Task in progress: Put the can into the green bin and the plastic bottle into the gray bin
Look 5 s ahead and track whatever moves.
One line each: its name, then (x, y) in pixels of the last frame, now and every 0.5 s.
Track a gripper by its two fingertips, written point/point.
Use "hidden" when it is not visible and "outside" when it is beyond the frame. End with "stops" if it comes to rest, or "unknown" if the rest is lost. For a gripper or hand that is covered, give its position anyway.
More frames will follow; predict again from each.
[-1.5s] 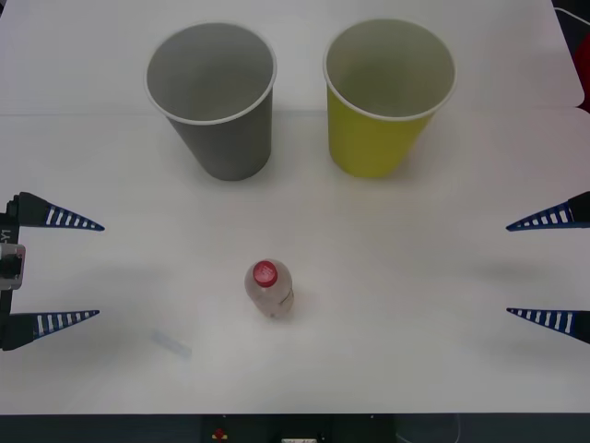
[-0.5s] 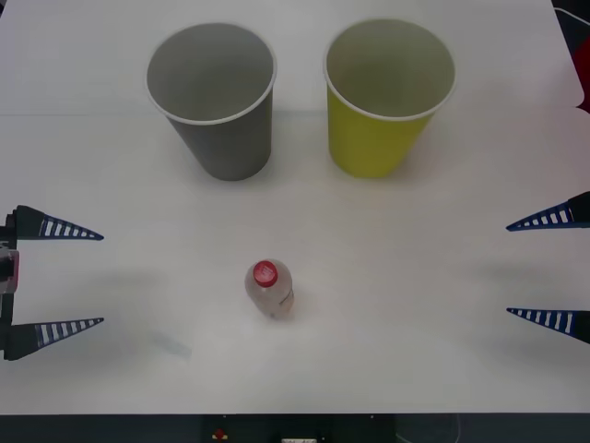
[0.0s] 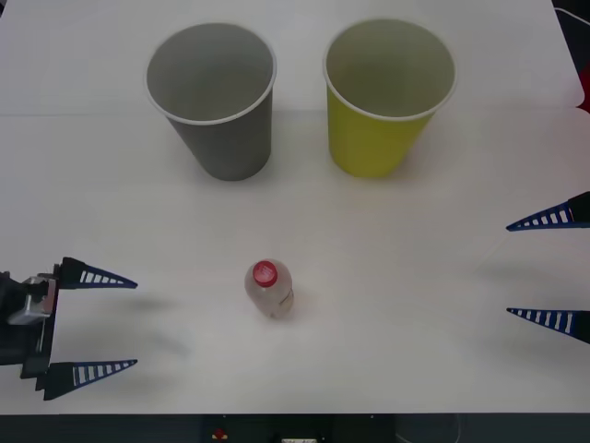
plastic bottle with red cap: (269, 289) (269, 289) (269, 289) (269, 289) (269, 288) (270, 286) (271, 283) (247, 277) (208, 267) (168, 251) (124, 197)
robot's left gripper: (137, 358)/(139, 287) (185, 352)/(181, 288) (225, 338)/(216, 278) (261, 318)/(246, 263) (293, 309)/(275, 256) (294, 303)/(278, 257) (290, 286)/(286, 275) (285, 287)/(282, 274) (232, 286)/(229, 273) (194, 266)/(189, 253) (156, 216)/(148, 205)

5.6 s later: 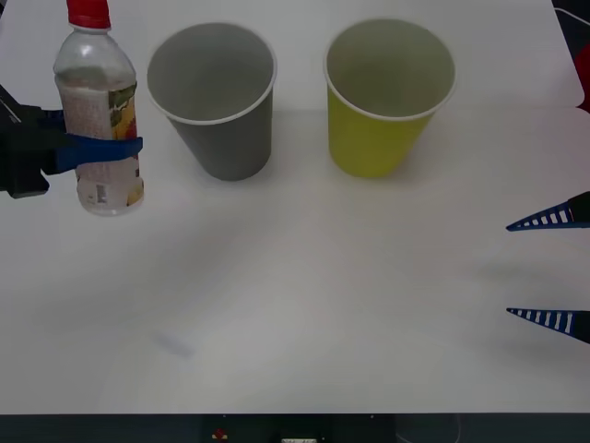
plastic bottle with red cap: (100, 112) (141, 42) (186, 13) (203, 34) (212, 108) (230, 94) (225, 95) (218, 98) stops
robot's left gripper: (139, 132)/(129, 124) (176, 52)/(167, 47) (212, 16)/(202, 12) (227, 24)/(199, 10) (229, 30)/(188, 6) (203, 56)/(169, 29) (169, 164)/(140, 116) (114, 291)/(105, 217) (105, 350)/(108, 264) (111, 360)/(119, 274) (106, 346)/(123, 263)

